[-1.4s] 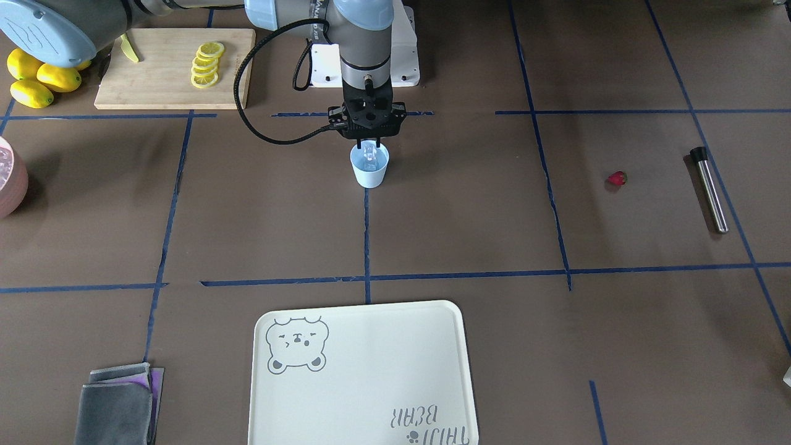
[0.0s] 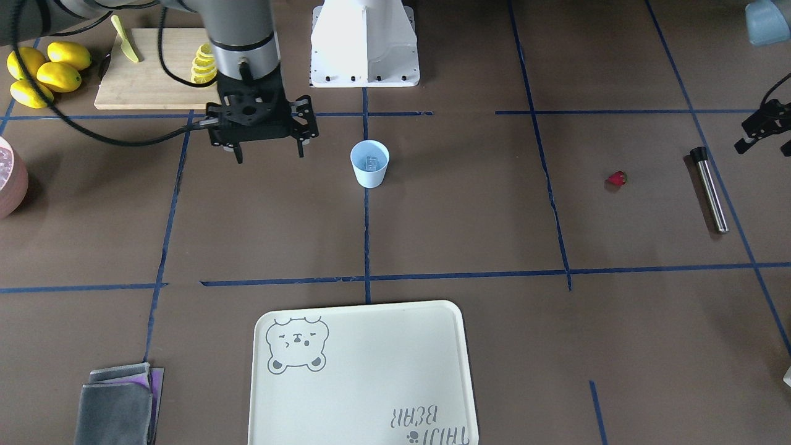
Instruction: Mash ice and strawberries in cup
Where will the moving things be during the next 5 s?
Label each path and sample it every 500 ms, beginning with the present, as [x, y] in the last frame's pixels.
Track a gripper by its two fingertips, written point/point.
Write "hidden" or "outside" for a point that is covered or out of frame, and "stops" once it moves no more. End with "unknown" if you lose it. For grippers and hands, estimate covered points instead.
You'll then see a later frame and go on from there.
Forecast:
red strawberry: [617, 179] [617, 179] [617, 179] [617, 179] [617, 179] [619, 179] [619, 178] [609, 171] [560, 150] [495, 144] [418, 152]
robot's left gripper: [783, 154]/[740, 151] [685, 150]/[645, 153] [645, 158]/[608, 164] [640, 169]/[605, 175] [638, 175]/[604, 180] [636, 176]/[605, 181] [628, 179]/[611, 182] [621, 171]/[608, 173] [583, 143]/[568, 145] [492, 130]/[477, 134] [421, 149]/[407, 154]
robot's right gripper: [301, 154]/[246, 159] [204, 168]/[145, 178] [150, 181]/[90, 192] [142, 183]/[81, 193] [142, 184]/[81, 194] [141, 184]/[81, 194] [141, 184]/[80, 194] [136, 184]/[74, 194] [68, 188]/[2, 198] outside outside

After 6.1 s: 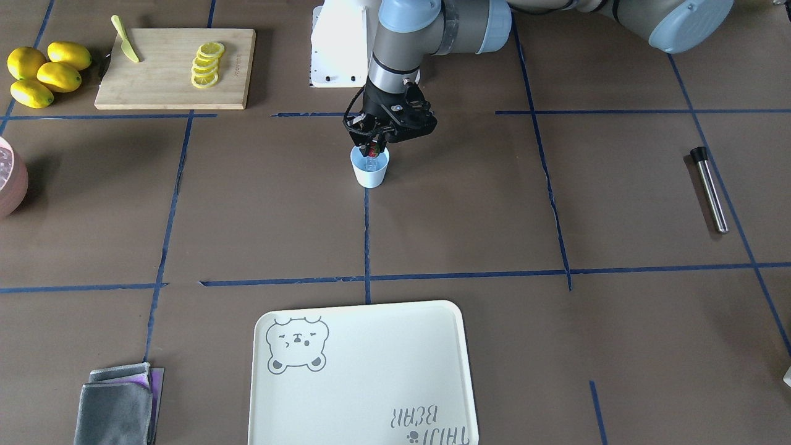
red strawberry: [372, 152] [368, 166] stops
robot's left gripper: [378, 148]/[364, 152] [382, 145]/[359, 150] [405, 141]/[364, 149] [486, 157]/[443, 162] [606, 163]/[562, 164] [711, 160]/[664, 158] [739, 186]/[694, 184] [744, 199]/[704, 199] [744, 202]/[706, 204] stops

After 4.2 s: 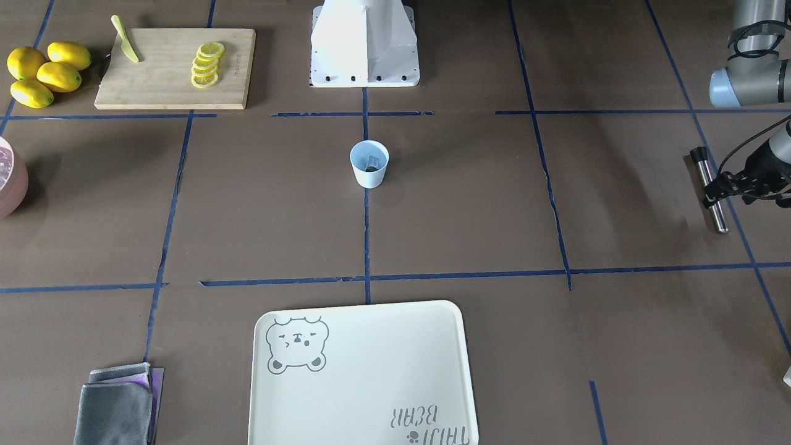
steel muddler with black tip: [709, 189] [709, 189] [709, 189] [708, 189] [707, 189] [704, 189] [696, 186] [678, 181] [619, 164] [561, 148] [496, 140]
robot's left gripper: [743, 202]/[705, 205] [741, 205]/[704, 208] [735, 205]/[698, 207] [734, 204]/[697, 207] [723, 207]/[702, 208] [713, 208]/[702, 209] [705, 208]/[692, 206] [702, 201]/[686, 197] [666, 172]/[649, 164] [575, 159]/[557, 151] [459, 126]/[442, 116]

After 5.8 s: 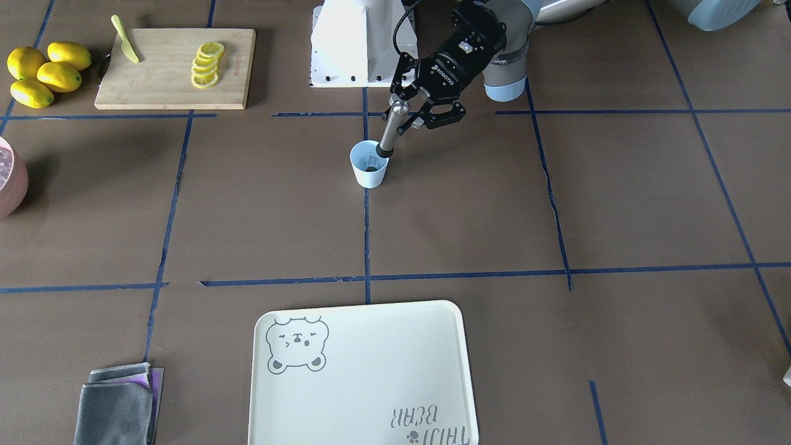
steel muddler with black tip: [392, 129] [387, 133] [381, 136] [376, 140] [376, 145] [376, 149] [374, 150] [371, 148] [371, 148] [369, 139] [382, 130]
robot's left gripper: [396, 130]/[383, 118] [387, 134]/[375, 122] [385, 145]/[373, 134] [379, 142]/[367, 131] [379, 145]/[367, 135] [381, 153]/[369, 143] [375, 149]/[364, 138] [373, 147]/[362, 137] [373, 147]/[361, 136] [372, 142]/[361, 131] [368, 110]/[355, 97]

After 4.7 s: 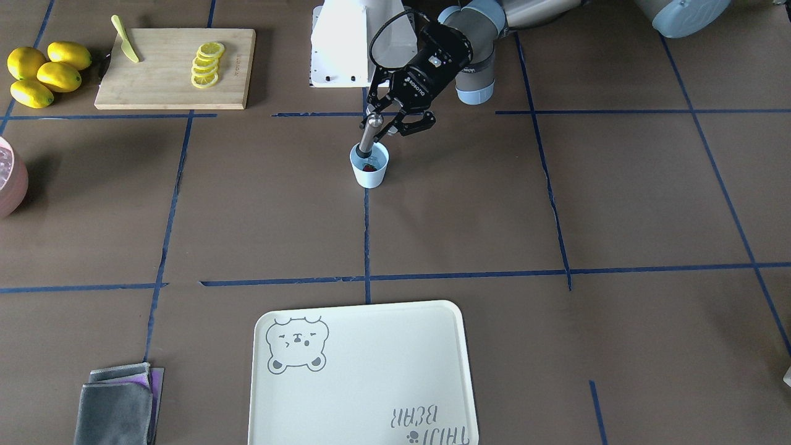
steel muddler with black tip: [368, 136] [389, 127] [442, 143] [562, 175] [651, 179] [677, 153] [692, 154] [705, 157] [714, 164] [720, 172] [719, 178]
robot's left gripper: [372, 136]/[360, 125] [374, 100]/[360, 86] [447, 151]/[433, 138] [585, 210]/[571, 201] [673, 195]/[662, 190] [689, 174]/[681, 173] [696, 176]/[686, 175] [710, 178]/[700, 176] [725, 184]/[714, 184] [730, 192]/[719, 192] [735, 202]/[724, 202]

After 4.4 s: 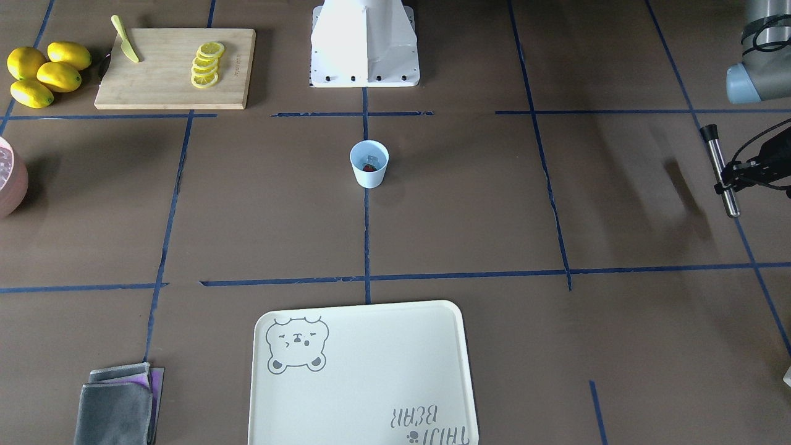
steel muddler with black tip: [721, 171] [719, 177] [718, 183] [716, 183] [713, 185] stops
robot's left gripper: [728, 191]/[717, 191] [736, 200]/[724, 201] [729, 205]/[717, 205] [723, 204]/[711, 204] [731, 202]/[707, 201] [741, 203]/[702, 199] outside/[751, 185] outside outside stops

